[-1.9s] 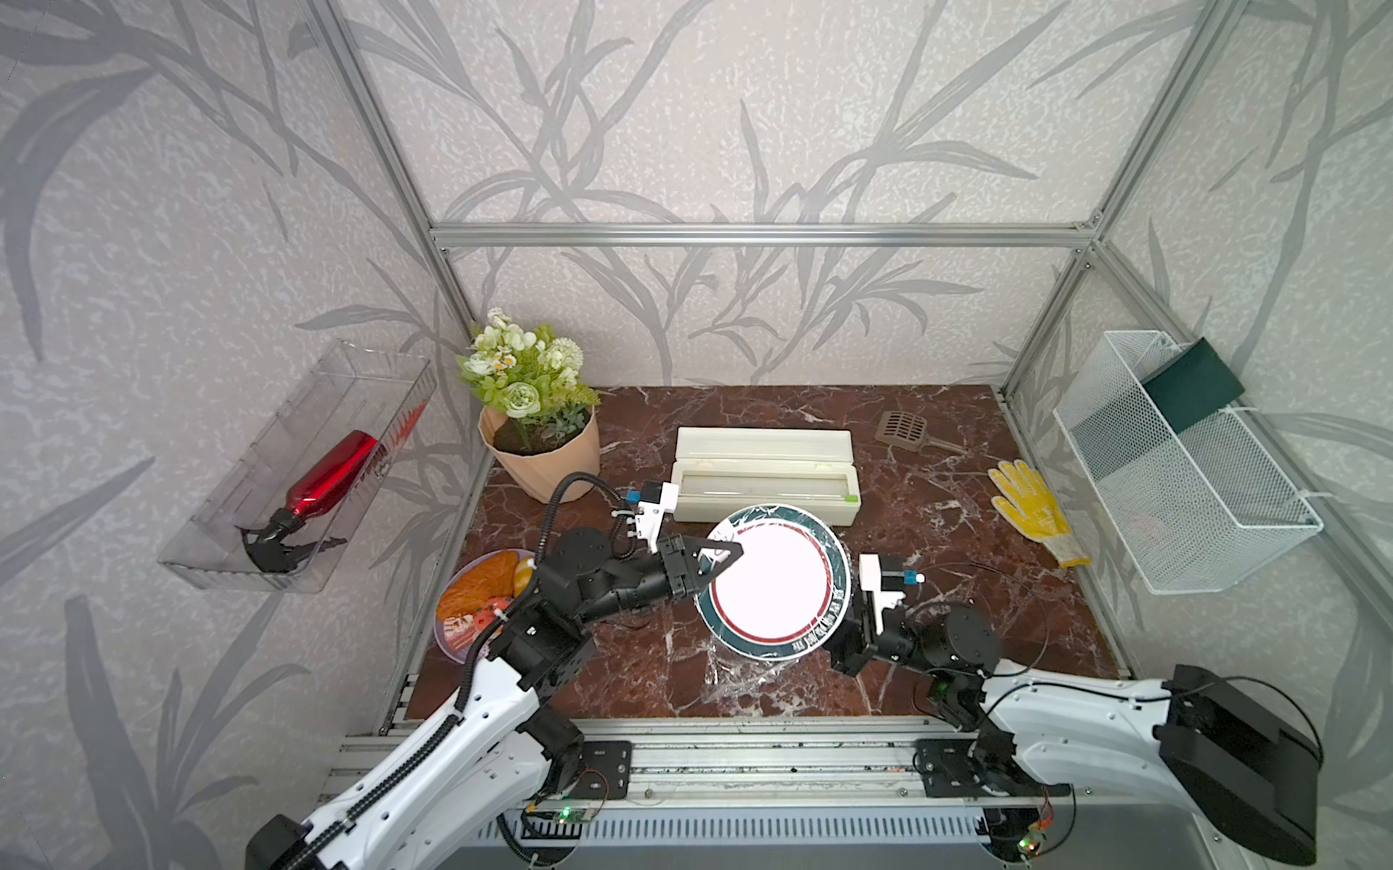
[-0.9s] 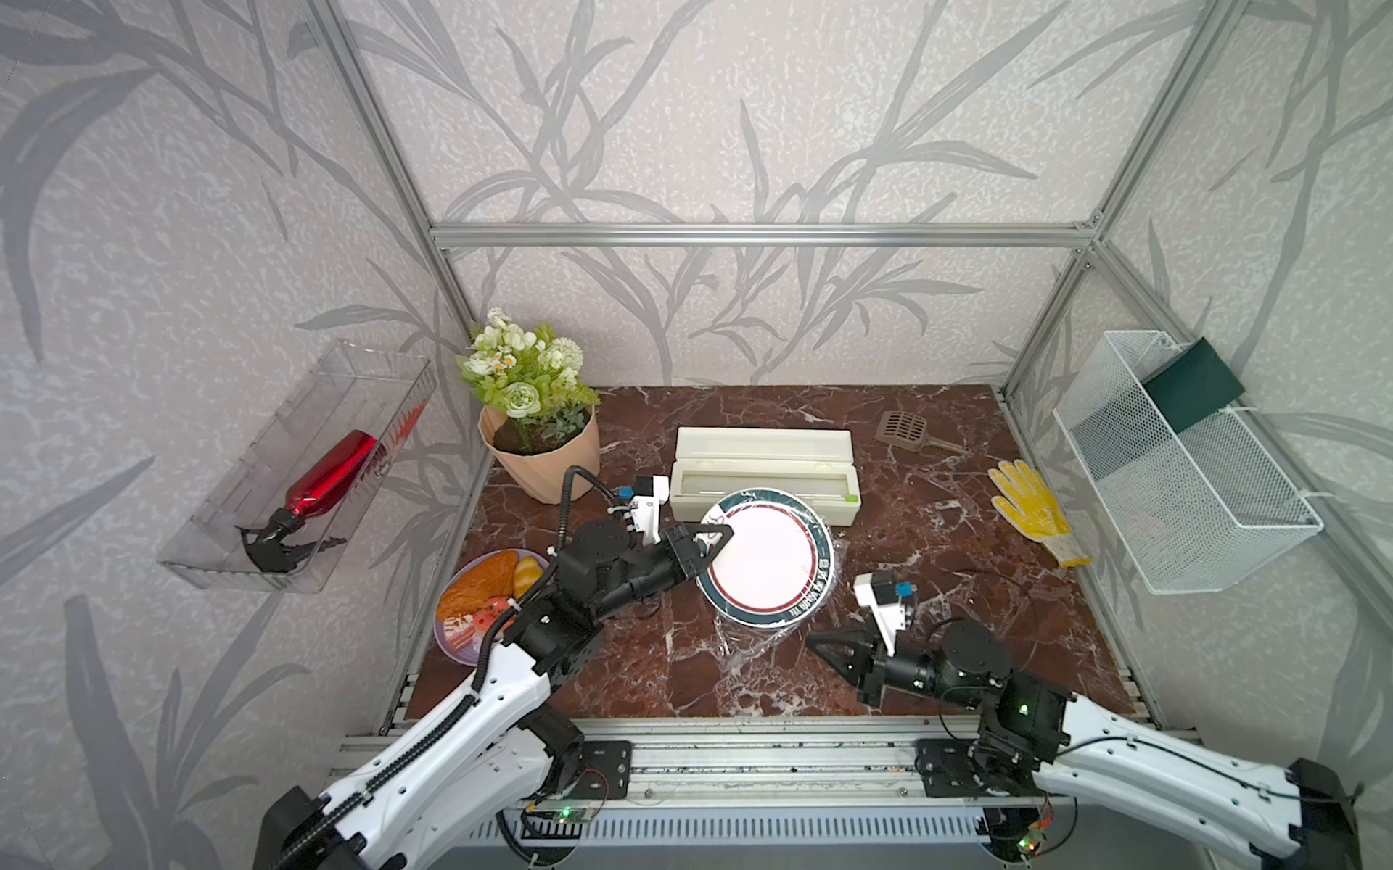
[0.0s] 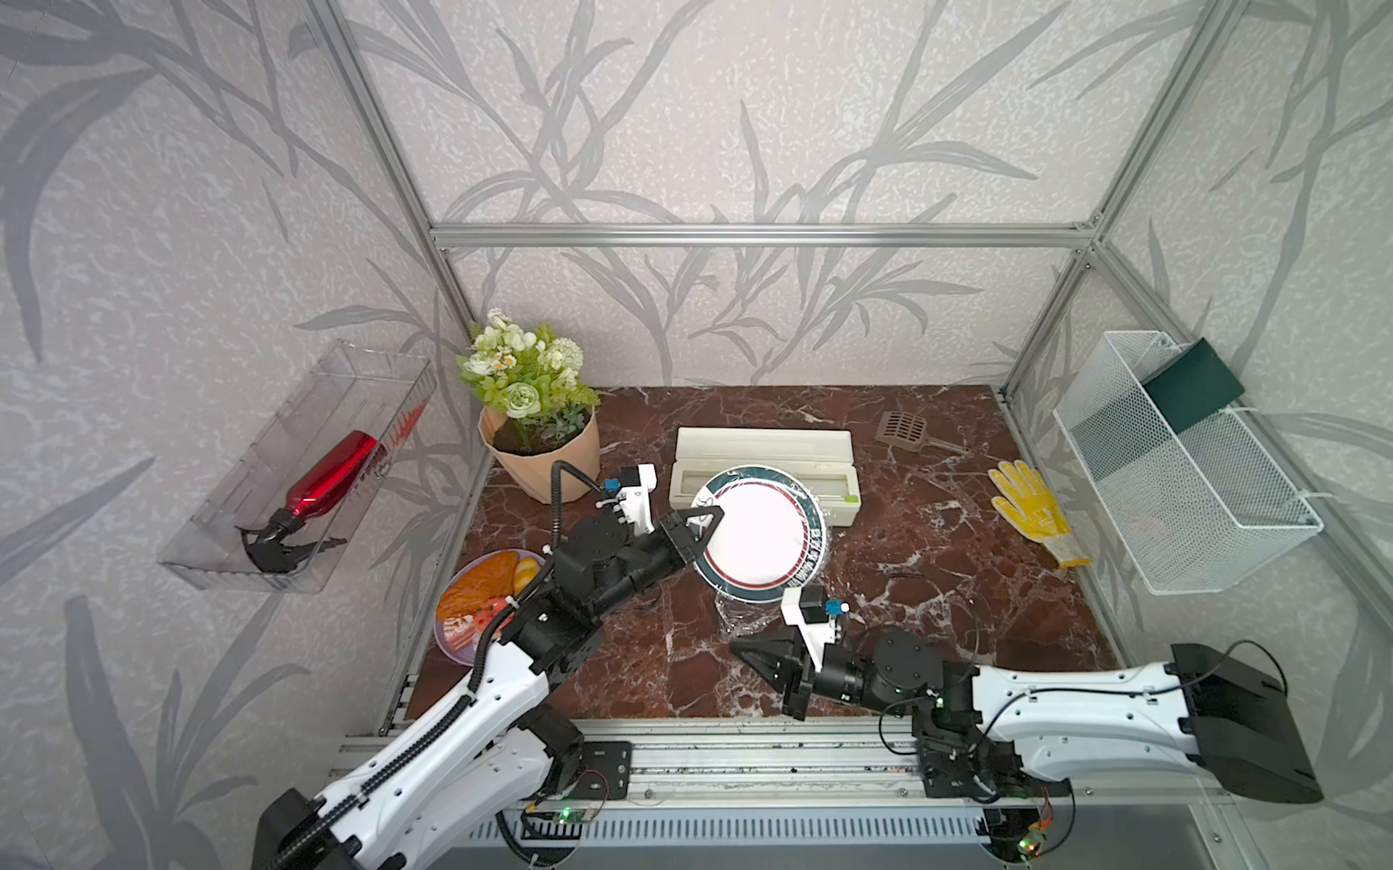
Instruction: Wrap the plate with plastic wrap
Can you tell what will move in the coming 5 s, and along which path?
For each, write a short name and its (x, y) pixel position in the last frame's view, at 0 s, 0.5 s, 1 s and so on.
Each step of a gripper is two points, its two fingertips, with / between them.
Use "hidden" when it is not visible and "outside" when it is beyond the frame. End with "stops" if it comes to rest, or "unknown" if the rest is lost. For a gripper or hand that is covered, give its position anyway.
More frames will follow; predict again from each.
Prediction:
white plate with green rim: (757, 533) (757, 534) (752, 530) (754, 529) (753, 532) (761, 547) (771, 561) (769, 573) (758, 593) (745, 610) (737, 612)
clear plastic wrap sheet: (755, 550) (755, 549) (752, 541) (754, 537) (753, 537) (761, 550) (771, 563) (769, 575) (758, 595) (745, 612) (738, 615)
robot's left gripper: (718, 512)/(721, 510) (723, 520)/(725, 518) (712, 516)/(714, 514) (714, 514)/(716, 512) (716, 519)/(718, 517) (714, 521)/(716, 519) (735, 542)/(737, 540) (732, 544)/(733, 542) (715, 578)/(717, 575) (708, 604)/(710, 602) (696, 592)/(699, 589)
robot's right gripper: (731, 645)/(732, 643) (736, 600)/(737, 598) (734, 605)/(735, 603) (740, 577)/(741, 575) (752, 569)/(755, 565) (819, 565)/(840, 549) (792, 569)/(812, 539) (790, 573)/(791, 572) (783, 611)/(783, 610) (776, 637)/(777, 637) (784, 621)/(797, 625)

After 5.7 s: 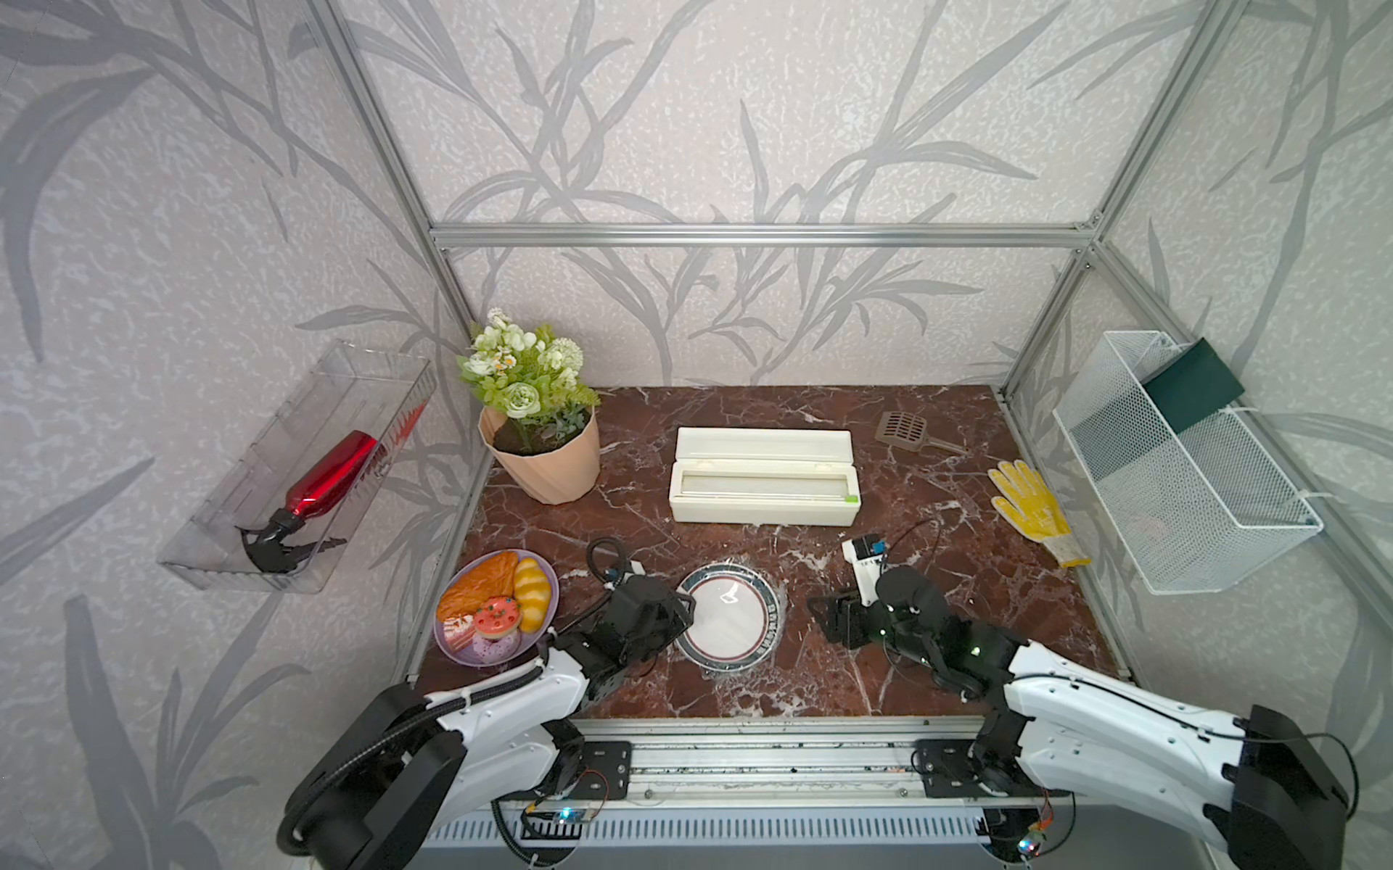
robot's right gripper: (809, 602)/(839, 593) (767, 596)/(784, 588) (721, 580)/(738, 569) (727, 581)/(745, 565) (732, 588)/(744, 577) (740, 600)/(743, 599) (764, 585)/(766, 584) (770, 576)/(772, 576) (768, 577)/(769, 578) (769, 581)/(771, 582) (778, 578)/(796, 581)

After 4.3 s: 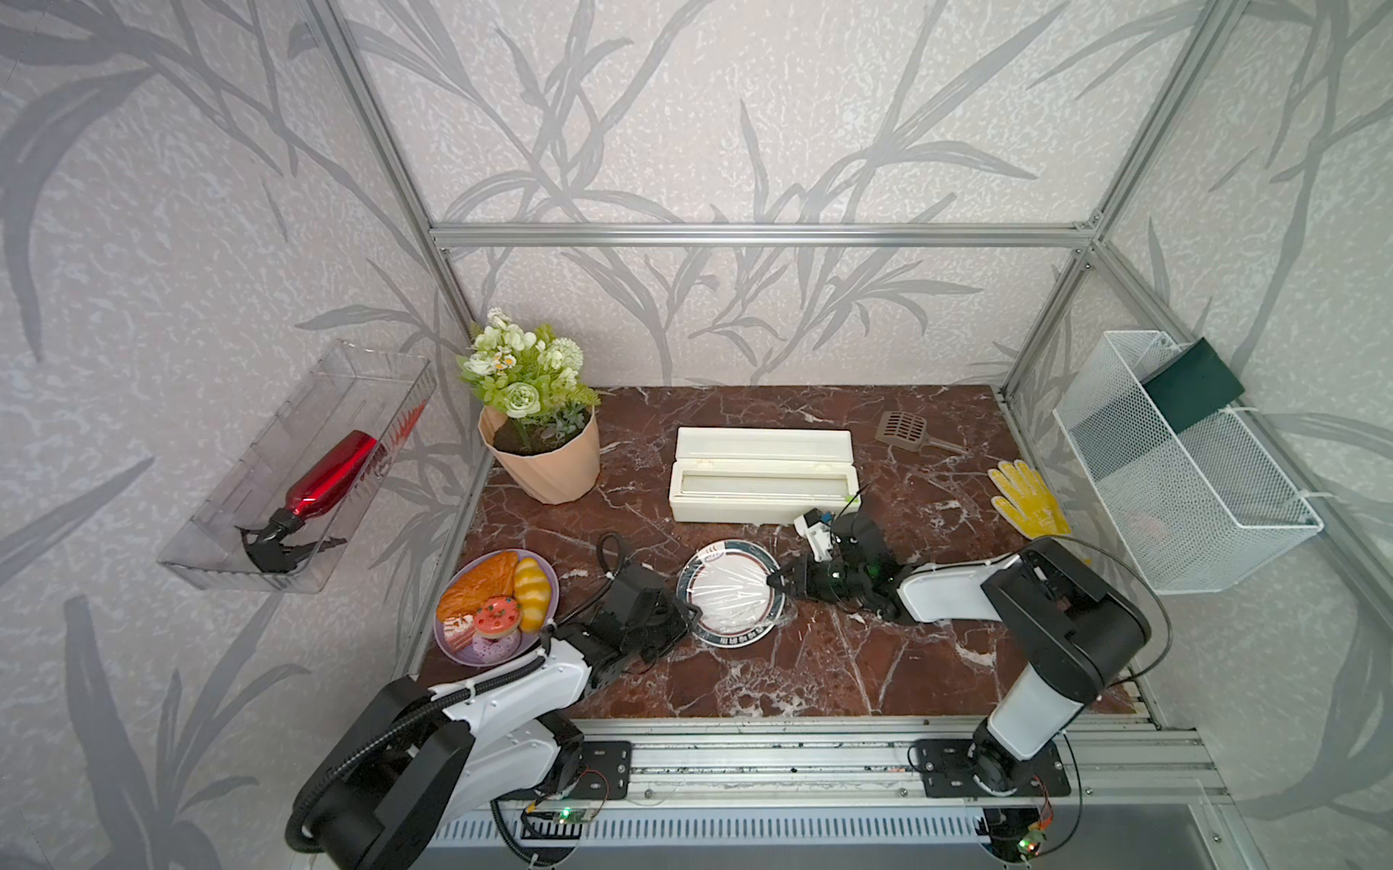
robot's left gripper: (690, 623)/(701, 613) (665, 637)/(687, 620) (665, 592)/(692, 579) (684, 551)/(706, 541) (688, 568)/(710, 558) (682, 606)/(703, 595) (655, 589)/(680, 577) (661, 592)/(685, 580) (663, 590)/(686, 579) (667, 589)/(689, 579) (655, 567)/(679, 556)
robot's right gripper: (769, 581)/(770, 581) (769, 580)/(780, 584) (787, 578)/(805, 577) (799, 615)/(813, 613) (786, 631)/(800, 627) (788, 568)/(805, 564) (765, 572)/(782, 571) (779, 581)/(780, 581) (789, 586)/(790, 586) (771, 586)/(783, 587) (792, 584)/(804, 582)

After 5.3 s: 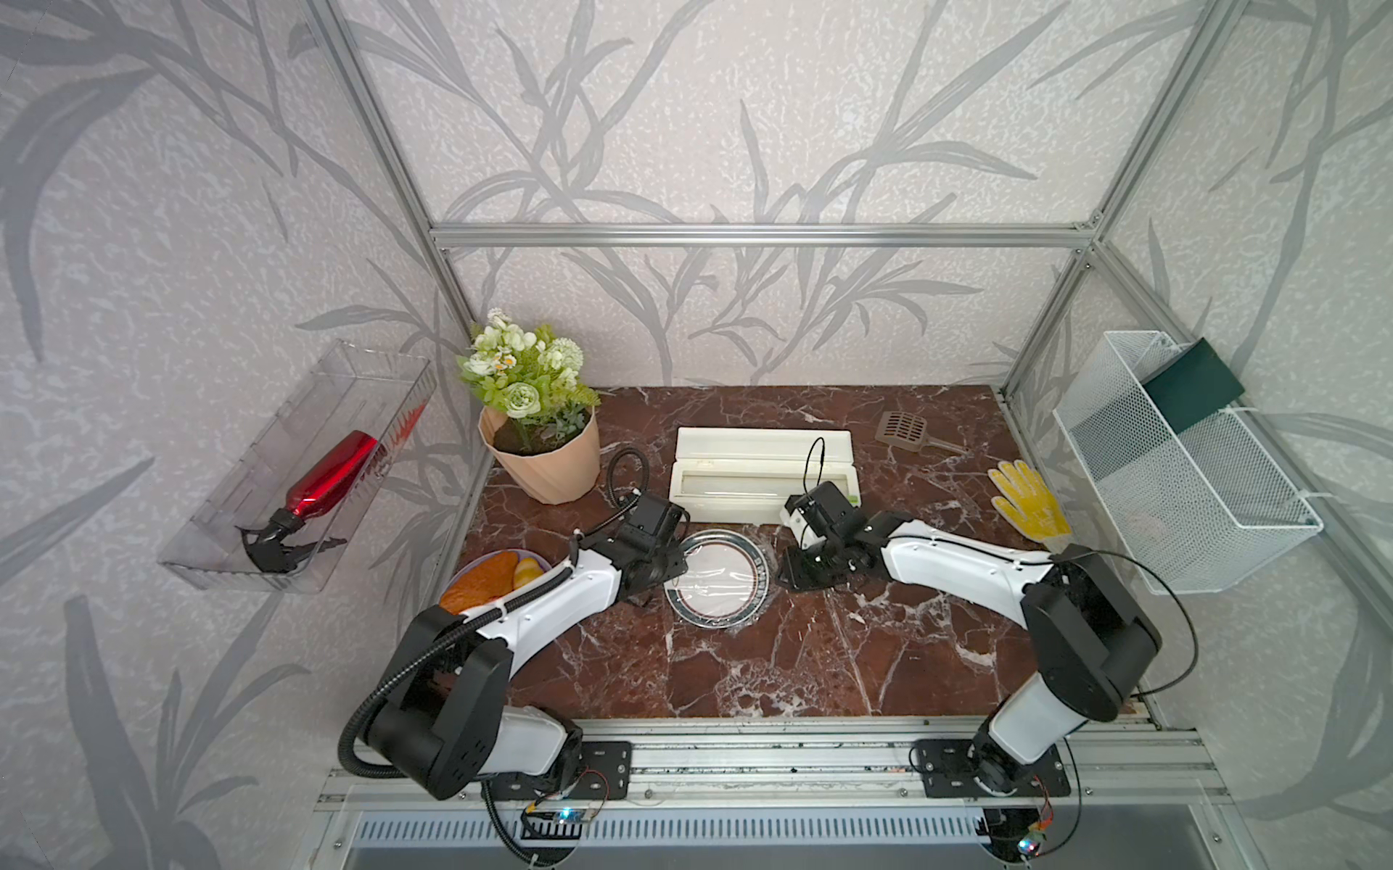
robot's left gripper: (650, 568)/(674, 557) (649, 574)/(672, 563) (659, 567)/(679, 557) (661, 562)/(679, 552) (658, 569)/(680, 557) (650, 562)/(675, 548) (651, 603)/(675, 589) (666, 595)/(687, 583) (668, 591)/(688, 579) (668, 591)/(688, 579) (636, 578)/(665, 562)
robot's right gripper: (775, 581)/(788, 580) (763, 587)/(776, 587) (754, 578)/(764, 581) (749, 573)/(750, 574) (757, 570)/(768, 576) (771, 556)/(788, 556) (752, 539)/(769, 533) (749, 552)/(766, 546) (734, 551)/(745, 550) (729, 546)/(731, 546) (740, 547)/(742, 547)

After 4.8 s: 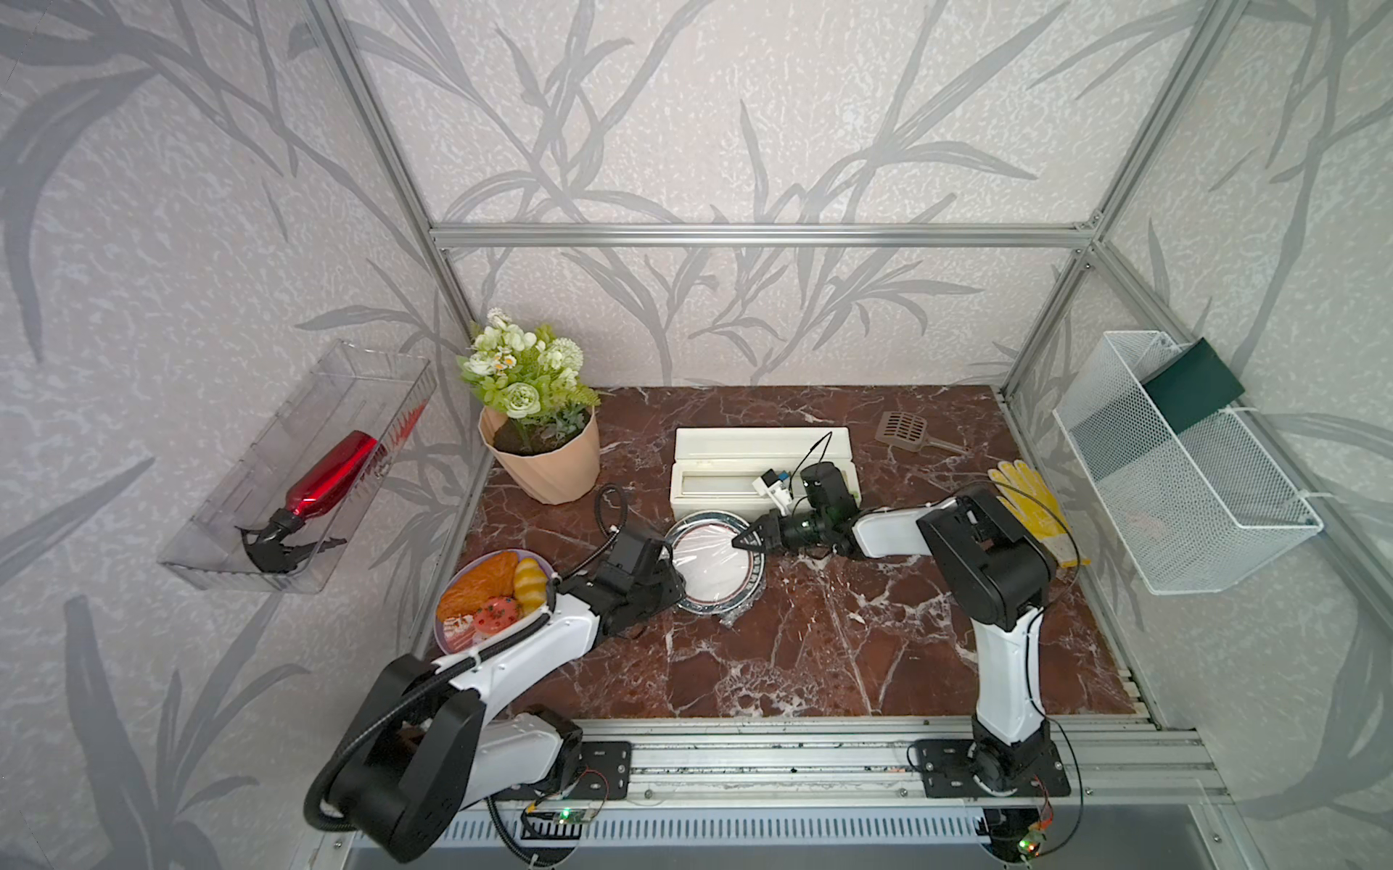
white plate with green rim: (712, 563) (699, 579) (663, 596) (651, 602) stops
clear plastic wrap sheet: (712, 565) (699, 581) (665, 598) (653, 605) (653, 605) (653, 605) (653, 605) (652, 605) stops
robot's left gripper: (659, 594)/(682, 580) (595, 557)/(632, 540) (578, 556)/(617, 540) (575, 559)/(637, 541) (558, 532)/(622, 516) (535, 567)/(592, 541) (569, 555)/(620, 530) (563, 589)/(608, 555) (569, 589)/(610, 553) (576, 588)/(615, 553) (564, 565)/(611, 535)
robot's right gripper: (733, 545)/(735, 545) (727, 561)/(728, 562) (674, 581)/(679, 583) (692, 566)/(728, 574) (754, 536)/(796, 528) (749, 577)/(795, 558) (766, 549)/(812, 543) (704, 580)/(739, 583) (680, 591)/(697, 595) (676, 578)/(696, 586) (733, 571)/(777, 565)

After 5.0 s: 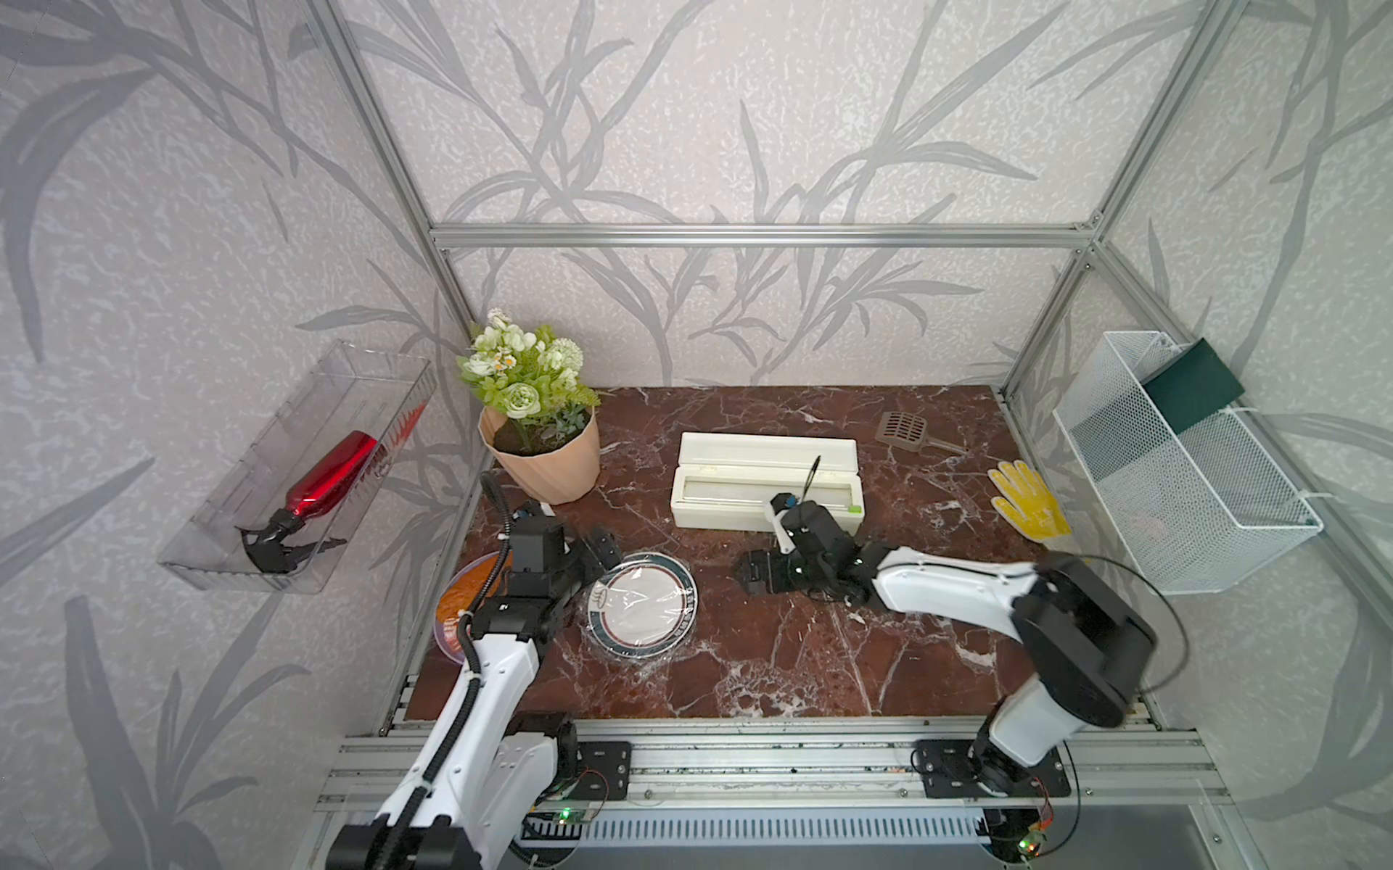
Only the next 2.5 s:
robot's left gripper: (564, 565)/(611, 535) (547, 541)/(602, 527) (553, 521)/(606, 514) stops
robot's right gripper: (733, 571)/(777, 565) (877, 505)/(939, 493) (913, 531)/(968, 533) (896, 501)/(948, 496) stops

